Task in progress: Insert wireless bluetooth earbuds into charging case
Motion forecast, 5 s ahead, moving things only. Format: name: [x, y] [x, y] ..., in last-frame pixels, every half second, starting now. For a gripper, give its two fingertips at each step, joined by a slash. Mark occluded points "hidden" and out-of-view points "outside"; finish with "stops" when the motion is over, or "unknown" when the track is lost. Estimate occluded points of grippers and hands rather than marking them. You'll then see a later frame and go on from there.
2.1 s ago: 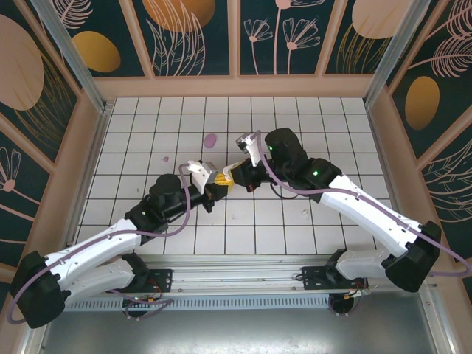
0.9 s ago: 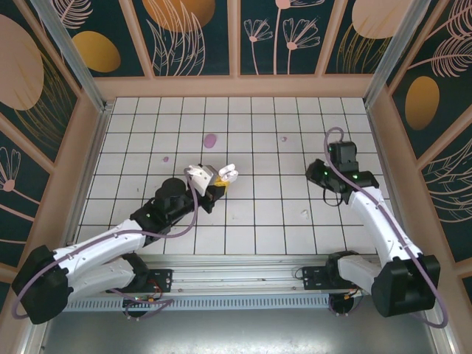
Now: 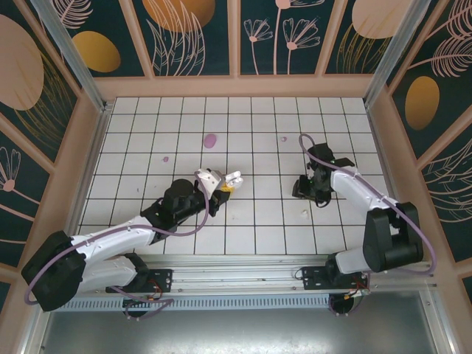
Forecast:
white earbud: [305, 214] [305, 214] [303, 216] [302, 218] [298, 214] [288, 205] [284, 201] stops
robot's right gripper: [297, 194]/[308, 196] [294, 211]/[306, 212] [293, 214]/[305, 215] [296, 217]/[304, 217] [293, 211]/[299, 211] [280, 201]/[287, 200] [273, 195]/[284, 193] [281, 195]/[292, 195] [279, 198]/[290, 198] [279, 201]/[288, 200] [277, 195]/[287, 194]

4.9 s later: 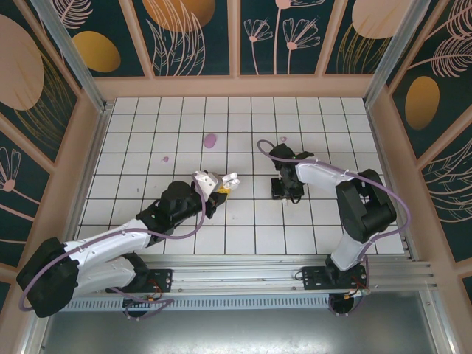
white charging case: [230, 182] [230, 182] [230, 181] [232, 181] [241, 180] [247, 171] stops
white earbud: [284, 201] [284, 201] [285, 201] hidden hidden hidden hidden hidden hidden [245, 174] [244, 174]
robot's left gripper: [226, 186]/[228, 188] [227, 187]/[228, 188] [227, 186]/[228, 187] [229, 186]/[230, 187] [237, 184]/[239, 186] [244, 176]/[245, 178] stops
robot's right gripper: [277, 195]/[286, 194] [278, 197]/[286, 196] [280, 198]/[285, 197] [285, 182]/[290, 181] [271, 158]/[276, 157] [254, 154]/[258, 153] [253, 159]/[257, 157] [252, 161]/[256, 160] [252, 161]/[256, 160] [251, 165]/[256, 163] [249, 164]/[257, 162]

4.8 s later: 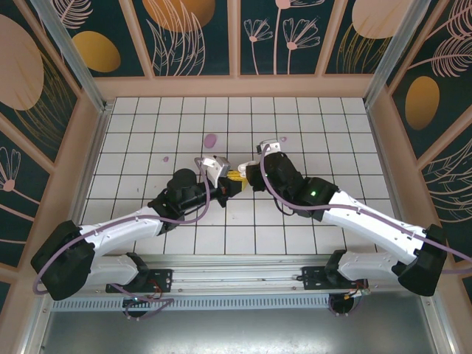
white charging case: [248, 170] [247, 169] [246, 168] [246, 168] [246, 167] [246, 170] [248, 178] [249, 184] [248, 183] [247, 179] [247, 175]
white earbud: [244, 174] [243, 173] [243, 172] [243, 172] [243, 170] [243, 173] [244, 181] [244, 187] [244, 186] hidden hidden
robot's left gripper: [245, 176]/[246, 177] [244, 174]/[245, 175] [244, 173]/[245, 175] [244, 173]/[245, 175] [243, 172]/[244, 174] [243, 176]/[244, 178] [242, 182]/[243, 184] [243, 188]/[244, 190] [242, 185]/[243, 187] [239, 179]/[240, 181] [233, 173]/[234, 175]
robot's right gripper: [249, 165]/[257, 163] [248, 163]/[259, 161] [247, 161]/[259, 159] [247, 159]/[259, 157] [251, 157]/[259, 155] [254, 158]/[258, 157] [249, 154]/[258, 150] [242, 161]/[250, 157] [243, 167]/[249, 164] [244, 169]/[249, 165] [255, 165]/[261, 158]

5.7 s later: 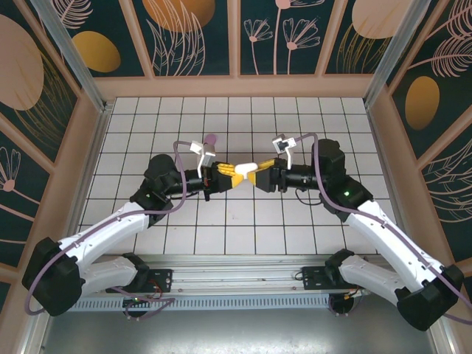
white charging case: [246, 170] [252, 156] [252, 142] [243, 141] stops
purple oval charging case: [210, 140] [210, 140] [210, 140] [210, 140] [210, 140] [210, 140] [210, 140] hidden hidden hidden [213, 150]
robot's left gripper: [241, 172]/[241, 173] [234, 162]/[238, 172] [192, 161]/[210, 169] [185, 174]/[205, 181] [185, 173]/[205, 180] [185, 162]/[206, 167] [191, 128]/[211, 131] [200, 139]/[217, 142] [203, 140]/[217, 143] [207, 141]/[216, 144] [206, 157]/[213, 159]
robot's right gripper: [248, 173]/[253, 166] [247, 166]/[248, 165] [256, 140]/[258, 141] [244, 140]/[246, 141] [240, 137]/[247, 140] [249, 134]/[259, 137] [260, 143]/[270, 144] [266, 154]/[277, 156] [265, 153]/[276, 155] [267, 153]/[278, 156] [271, 150]/[281, 153]

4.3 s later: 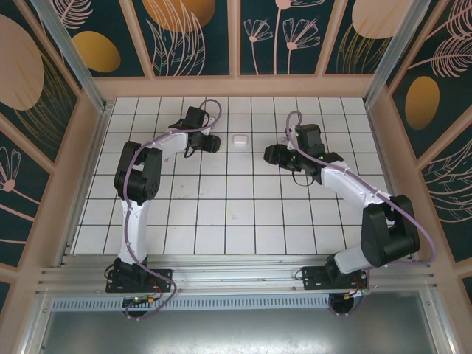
purple oval charging case: hidden [212, 144] [215, 159] [225, 165] [226, 167] [227, 166] [236, 164] [238, 156] [235, 155] stops
robot's left gripper: [205, 141]/[217, 143] [207, 146]/[214, 148] [211, 161]/[216, 164] [223, 166]/[227, 172] [224, 168]/[228, 174] [223, 165]/[227, 173] [211, 138]/[224, 154] [215, 148]/[224, 164] [227, 149]/[232, 160] [232, 150]/[236, 160] [234, 152]/[237, 159]
robot's right gripper: [265, 152]/[276, 155] [271, 151]/[281, 154] [258, 157]/[267, 159] [231, 162]/[243, 160] [229, 166]/[237, 166] [229, 164]/[232, 164] [243, 159]/[245, 161] [245, 152]/[245, 154] stops

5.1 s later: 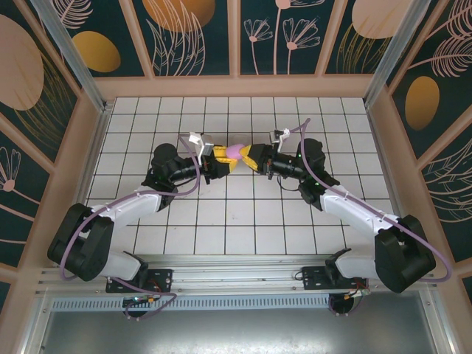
purple oval charging case: [236, 152] [236, 153] [237, 153] [232, 159] [229, 164] [227, 169] [228, 171] [229, 172] [229, 169] stops
robot's left gripper: [234, 152]/[237, 159] [233, 151]/[237, 161] [234, 153]/[237, 160] [229, 159]/[231, 165] [225, 168]/[227, 174] [225, 170]/[227, 176] [225, 172]/[227, 179] [226, 172]/[227, 178] [225, 169]/[227, 176] [225, 169]/[226, 175] [226, 172]/[227, 179]
robot's right gripper: [242, 150]/[242, 153] [242, 151]/[242, 154] [244, 148]/[246, 155] [255, 142]/[264, 137] [224, 175]/[234, 162] [221, 175]/[231, 162] [233, 172]/[244, 159] [233, 179]/[243, 164] [233, 175]/[243, 162] [236, 171]/[244, 160] [236, 156]/[245, 148]

